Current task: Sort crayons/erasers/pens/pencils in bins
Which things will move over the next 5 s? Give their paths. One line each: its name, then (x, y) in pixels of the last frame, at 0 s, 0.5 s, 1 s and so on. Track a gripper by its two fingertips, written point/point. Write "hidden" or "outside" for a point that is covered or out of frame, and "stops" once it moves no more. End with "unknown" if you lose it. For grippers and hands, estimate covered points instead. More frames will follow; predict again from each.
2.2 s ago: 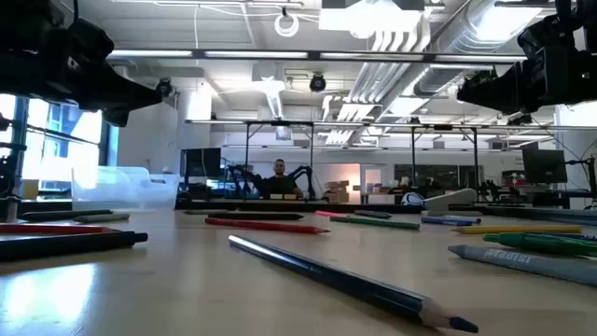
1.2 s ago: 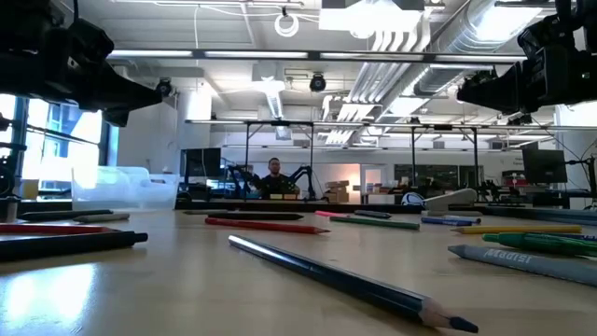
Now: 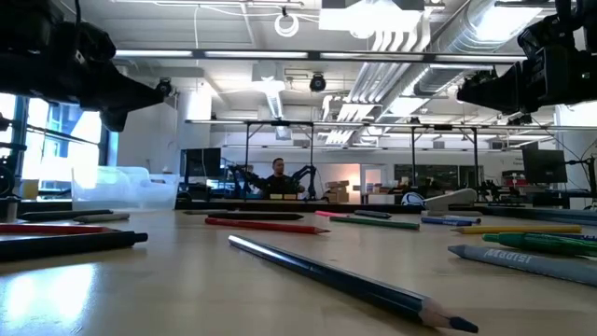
red colored pencil: (267, 226) (267, 226) (267, 226) (267, 226) (267, 226) (267, 226) (267, 226) (267, 226) (265, 226) (271, 219) (274, 201)
robot's left gripper: (165, 96)/(165, 96) (173, 75)/(173, 75) (200, 80)/(200, 80) (213, 107)/(213, 107) (220, 145)/(220, 145) (263, 177)/(262, 177) (278, 209)/(270, 211) (271, 222)/(264, 224) (263, 238)/(259, 240) (266, 229)/(265, 229) (299, 195)/(299, 195)

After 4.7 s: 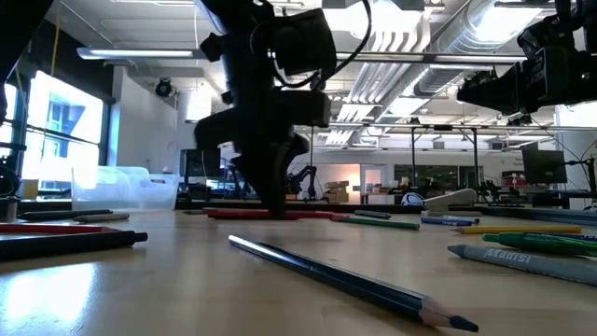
red colored pencil: (277, 215) (272, 192) (253, 177) (179, 192) (106, 207) (93, 223) (142, 232) stops
robot's left gripper: (282, 212)/(282, 212) (293, 195)/(293, 195) (285, 149)/(286, 149) (212, 85)/(212, 85) (20, 14)/(20, 13) outside (93, 28)/(93, 28) (194, 167)/(182, 166) (225, 196)/(209, 195) (200, 214)/(186, 214) (191, 249)/(183, 250)

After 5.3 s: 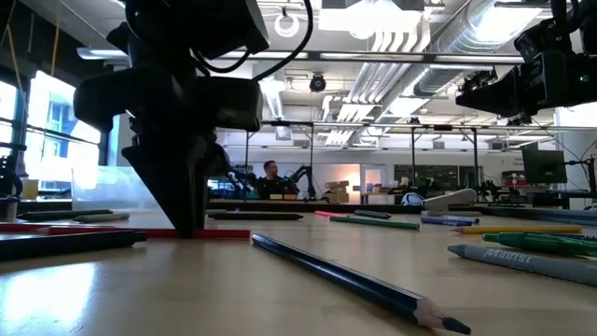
red colored pencil: (145, 232) (151, 231) (164, 219) (173, 211) (167, 225) (165, 228) (165, 228) (167, 228) (169, 227) (174, 222) (177, 171)
red pen: (56, 229) (62, 227) (65, 226) (66, 226) (66, 226) (66, 226) (66, 226) (68, 225) stops
robot's left gripper: (193, 249)/(186, 250) (195, 242)/(194, 242) (215, 198)/(214, 198) (223, 207)/(223, 207) (215, 223)/(215, 223) (215, 216)/(213, 217) (191, 233)/(188, 235) (190, 235)/(186, 236) (190, 235)/(187, 237) (199, 225)/(198, 225) (205, 183)/(204, 183)

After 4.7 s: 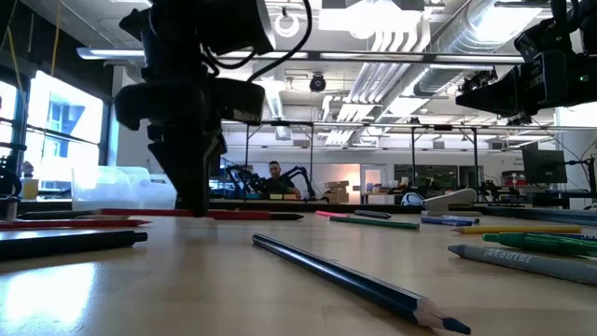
red colored pencil: (180, 214) (175, 143) (45, 60) hidden hidden hidden hidden hidden hidden hidden hidden
robot's left gripper: (206, 213)/(206, 213) (184, 142)/(184, 141) outside outside outside outside outside (20, 25)/(20, 25) (196, 54)/(196, 54) (247, 51)/(247, 51) (232, 54)/(232, 54)
robot's right gripper: (456, 103)/(456, 103) (456, 103)/(455, 103) (456, 103)/(456, 103) (456, 103)/(456, 103) (456, 103)/(456, 103) (456, 103)/(456, 103) (456, 103)/(456, 103) (456, 103)/(456, 103) (456, 103)/(456, 103) (455, 102)/(455, 102) (457, 58)/(457, 58)

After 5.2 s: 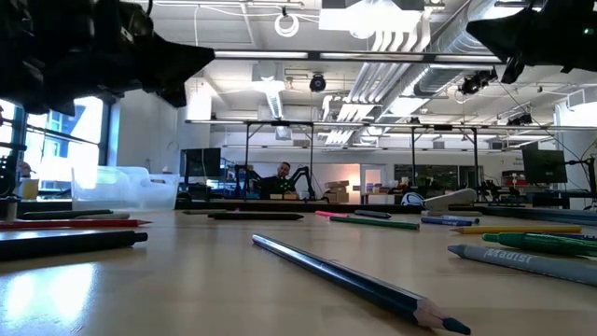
blue crayon: (447, 221) (447, 221) (447, 221) (447, 221) (447, 221) (451, 209) (462, 161) hidden hidden hidden hidden
robot's left gripper: (215, 57)/(215, 57) (216, 70)/(216, 70) (216, 70)/(216, 70) (216, 71)/(216, 71) (217, 72)/(217, 72) (217, 74)/(217, 74) stops
robot's right gripper: (465, 28)/(465, 28) (428, 88)/(428, 88) (432, 148)/(432, 149) (446, 204)/(459, 206) (456, 233)/(465, 232) (467, 221)/(469, 221) (485, 144)/(486, 145) outside outside outside outside

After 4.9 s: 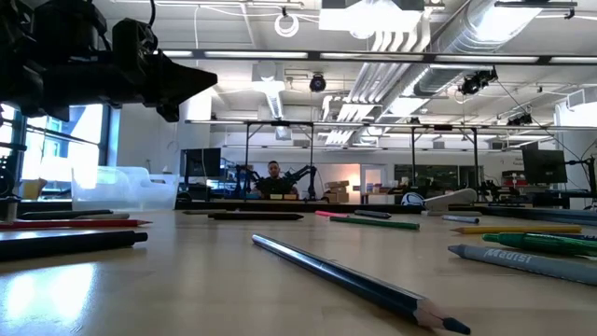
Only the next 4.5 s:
green pen: (552, 245) (552, 245) (552, 245) (552, 245) (545, 229) (500, 185) (417, 133) (350, 87) (349, 65) (351, 45)
robot's left gripper: (218, 79)/(218, 79) (218, 78)/(218, 78) (218, 79)/(218, 79) (218, 78)/(218, 78) (218, 78)/(218, 78) (227, 79)/(227, 79) (231, 66)/(231, 66) (258, 31)/(257, 29) (305, 27)/(303, 12) (328, 19)/outside
robot's right gripper: outside outside outside outside outside (527, 165)/(527, 165) (364, 128)/(364, 128) (353, 114)/(353, 114) (352, 92)/(351, 93) (353, 70)/(352, 71)

